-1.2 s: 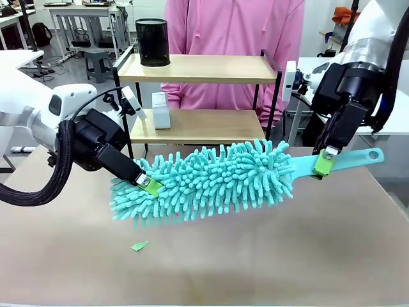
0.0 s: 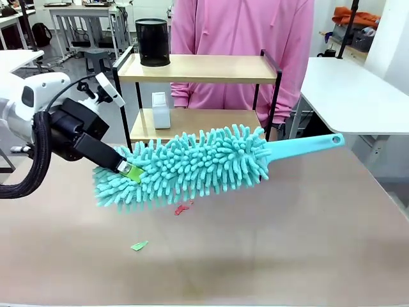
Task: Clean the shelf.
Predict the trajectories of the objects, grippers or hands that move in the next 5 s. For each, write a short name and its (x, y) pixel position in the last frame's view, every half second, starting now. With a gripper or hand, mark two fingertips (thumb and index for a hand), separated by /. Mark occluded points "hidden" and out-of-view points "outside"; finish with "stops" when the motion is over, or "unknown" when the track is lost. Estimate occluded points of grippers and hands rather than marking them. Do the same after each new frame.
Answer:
turquoise microfiber duster: (208, 164) (129, 113) (51, 62) (3, 41) (46, 106) (55, 119) (55, 118) (57, 115) (69, 93) (98, 59) (132, 51)
hand on the left: (187, 132)/(184, 144) (187, 132)/(184, 144) (187, 132)/(185, 144) (184, 131)/(181, 144) (163, 117)/(159, 129) (104, 90)/(109, 107) (91, 91)/(98, 103) (93, 94)/(99, 102) (111, 88)/(114, 97) (143, 82)/(143, 92) (162, 81)/(165, 92)
robot's left gripper: (145, 180)/(148, 181) (133, 140)/(137, 142) (16, 22)/(24, 27) outside (31, 115)/(32, 121) (43, 123)/(43, 129) (41, 122)/(42, 128) (35, 109)/(37, 140) (44, 105)/(46, 134) (72, 106)/(79, 140) (86, 121)/(91, 152)
robot's right gripper: (408, 148)/outside (385, 151)/(391, 122) (387, 150)/(394, 121) (388, 150)/(394, 121) (388, 149)/(394, 121) (388, 149)/(394, 120) (388, 149)/(394, 120) (388, 149)/(394, 120) (388, 149)/(394, 120) (349, 161)/(352, 133) (328, 148)/(329, 112)

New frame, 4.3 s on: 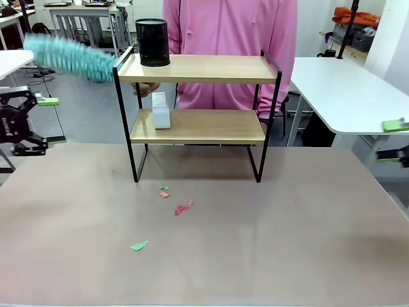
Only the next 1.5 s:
turquoise microfiber duster: (84, 63) (119, 54) (153, 46) (187, 37)
hand on the left: (136, 82)/(134, 91) (154, 81)/(156, 92) (173, 81)/(179, 93) (191, 81)/(202, 93)
robot's left gripper: (58, 104)/(64, 138) (84, 119)/(89, 151) stops
robot's right gripper: (377, 155)/(383, 126) (329, 150)/(331, 116) stops

